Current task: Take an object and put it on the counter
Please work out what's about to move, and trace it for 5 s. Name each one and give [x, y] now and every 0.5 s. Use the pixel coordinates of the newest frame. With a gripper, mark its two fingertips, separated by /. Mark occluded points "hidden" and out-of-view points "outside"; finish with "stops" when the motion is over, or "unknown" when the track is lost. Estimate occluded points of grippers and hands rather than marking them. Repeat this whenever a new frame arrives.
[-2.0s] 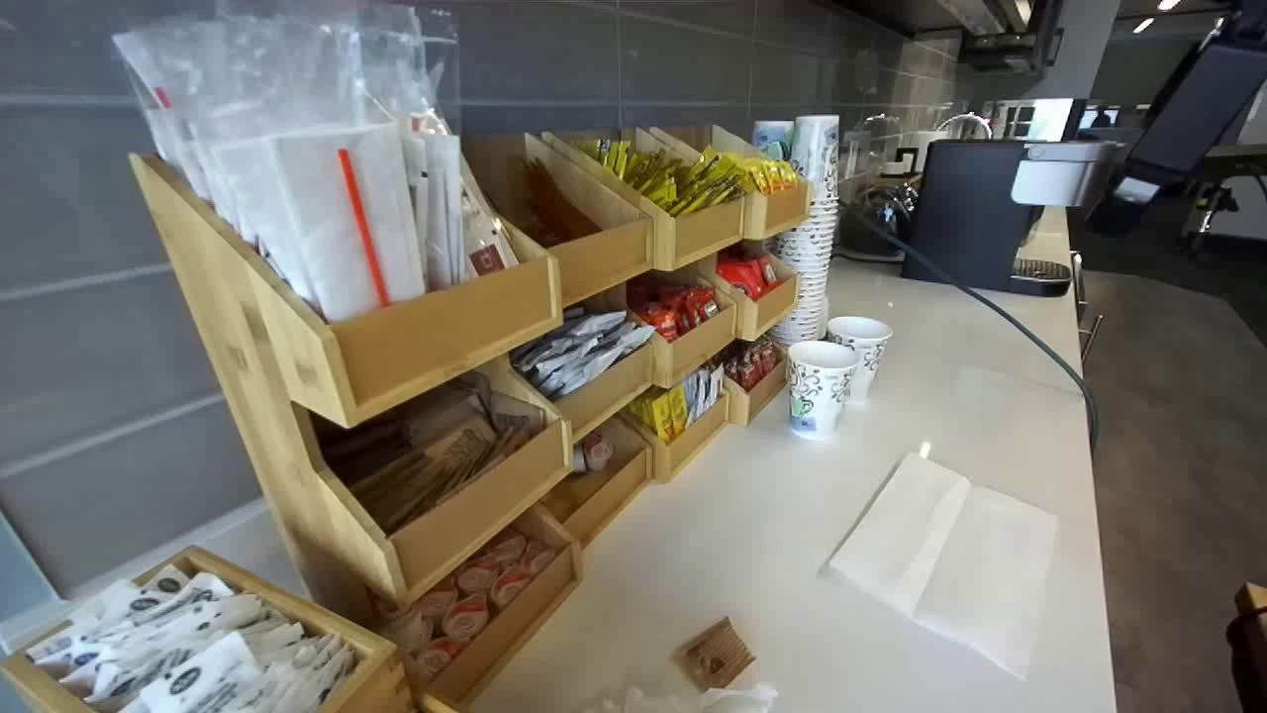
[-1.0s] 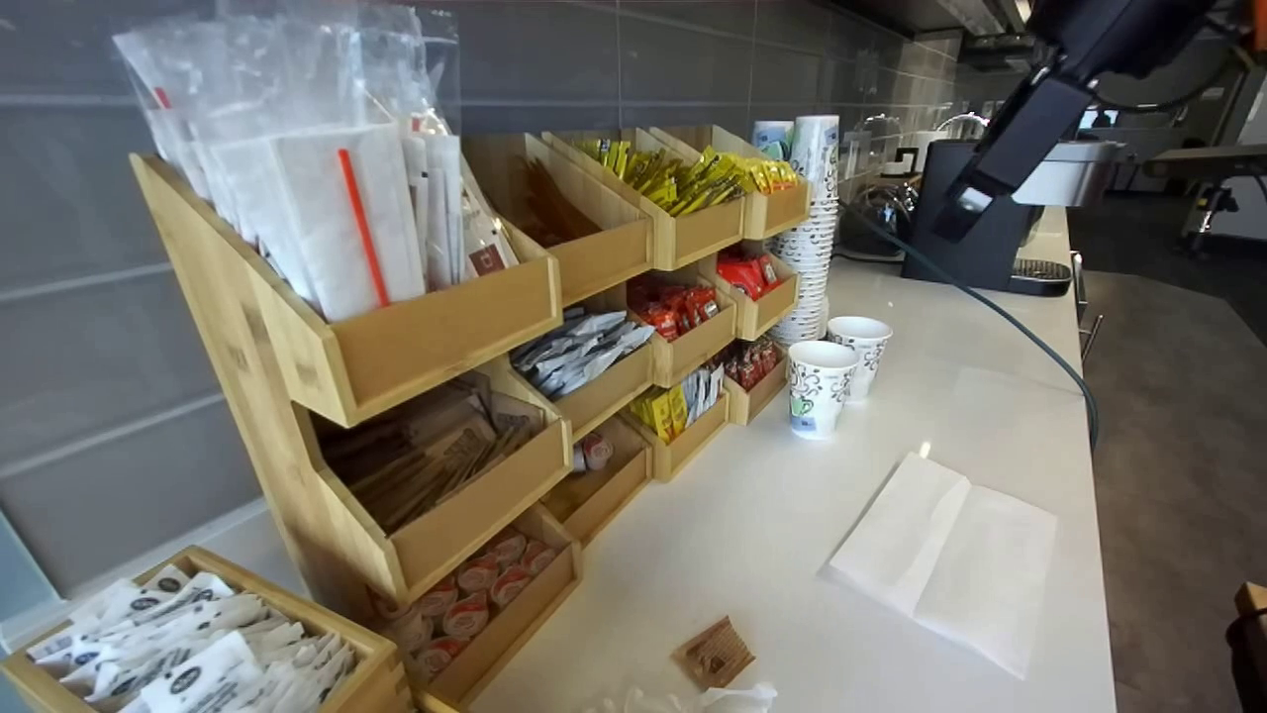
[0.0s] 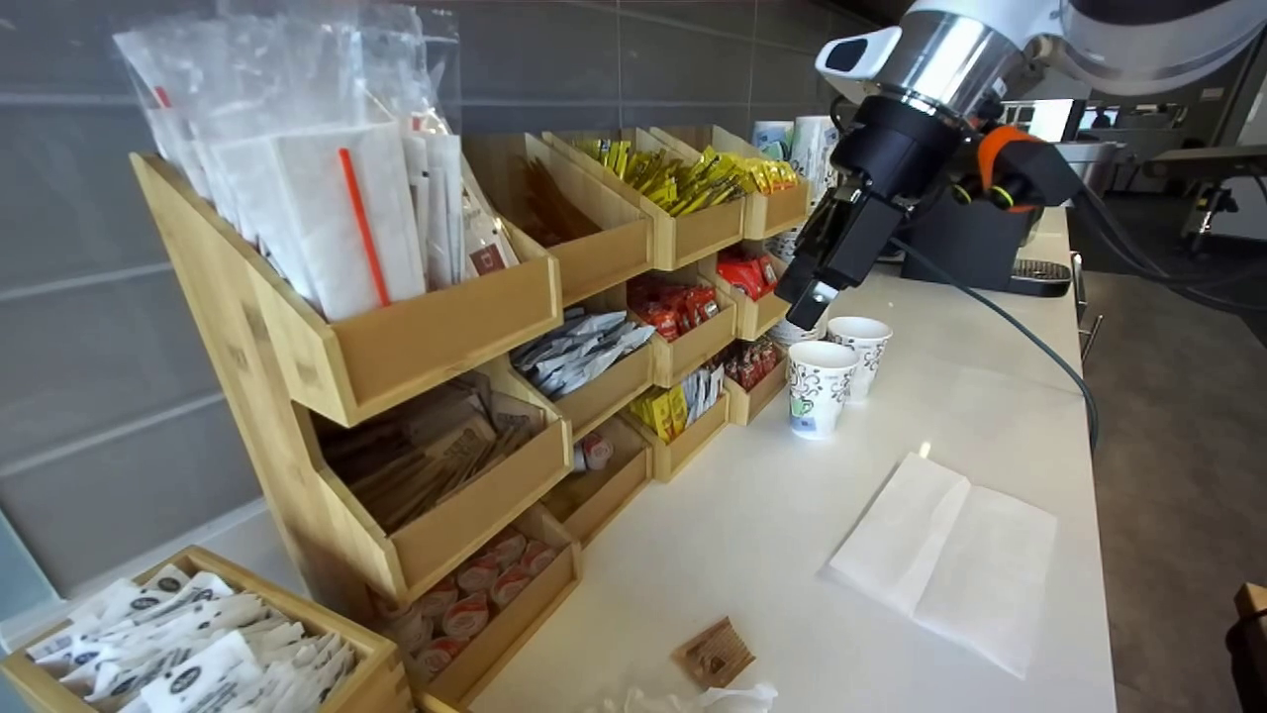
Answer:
gripper: [785, 298]/[797, 323] [759, 293]/[766, 317] [735, 303]/[741, 329] [717, 303]/[721, 325] [696, 308]/[694, 329] [677, 315]/[673, 326] [682, 306]/[674, 325] [672, 312]/[665, 327] [665, 316]/[663, 319] [667, 312]/[667, 312] [680, 303]/[680, 306]

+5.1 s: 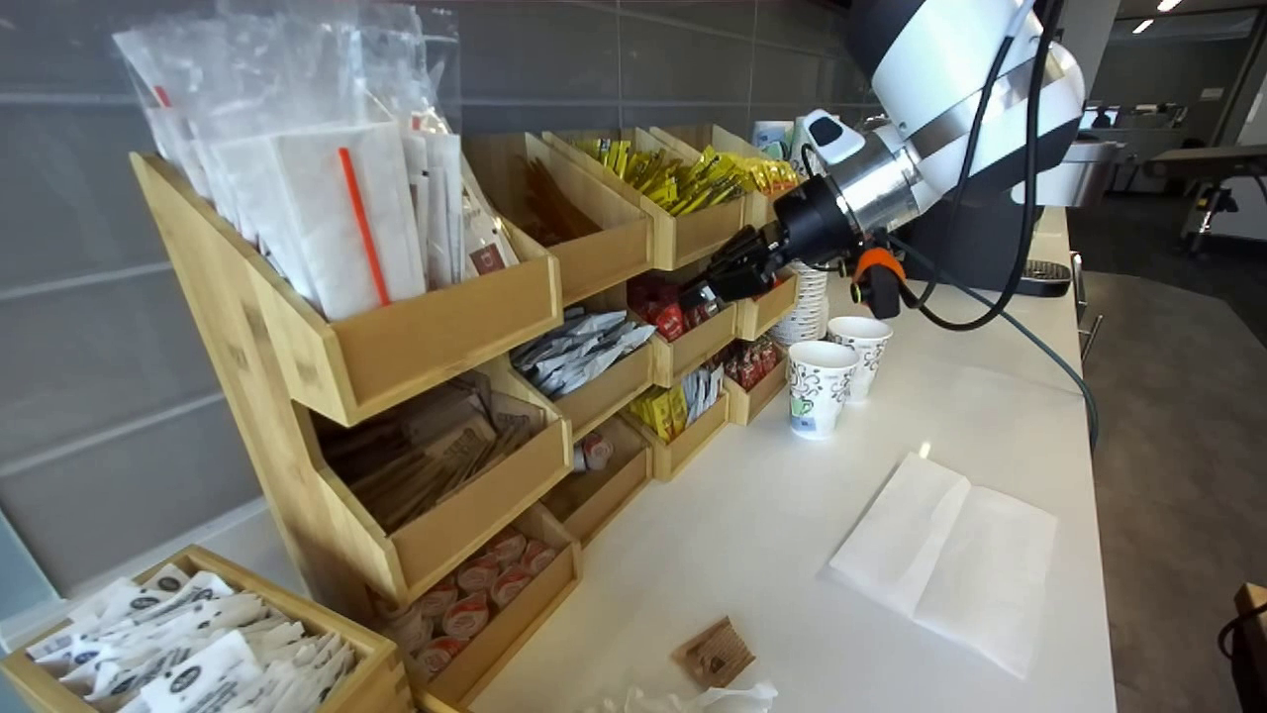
gripper: [685, 298]/[684, 305] [688, 296]/[688, 302] [686, 299]/[687, 324] [684, 305]/[684, 319] [685, 311]/[685, 312] [685, 302]/[686, 320] [677, 308]/[678, 330] [674, 316]/[674, 321] [674, 318]/[674, 318] [676, 319]/[676, 319] [687, 295]/[687, 296]

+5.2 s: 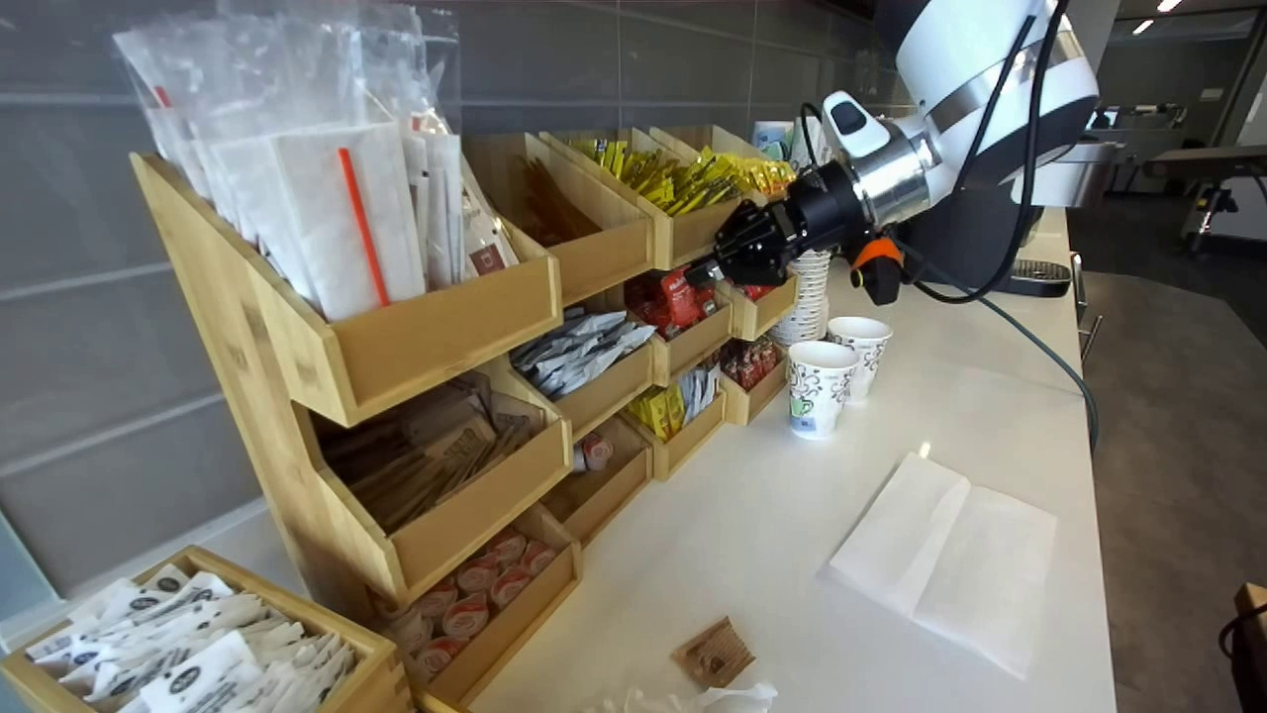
red ketchup packet: [679, 297] [686, 303] [694, 308] [725, 334] [761, 363] [796, 392] [820, 420] [839, 463] [832, 491] [826, 517] [826, 517]
gripper: [689, 281]/[689, 281] [691, 282]/[691, 282] [707, 306]/[707, 307] [736, 297]/[736, 297] [771, 331]/[771, 331] [799, 370]/[800, 371] [818, 398]/[818, 399] [834, 443]/[834, 443] [840, 449]/[844, 463] [835, 406]/[844, 436] [842, 387]/[856, 420]

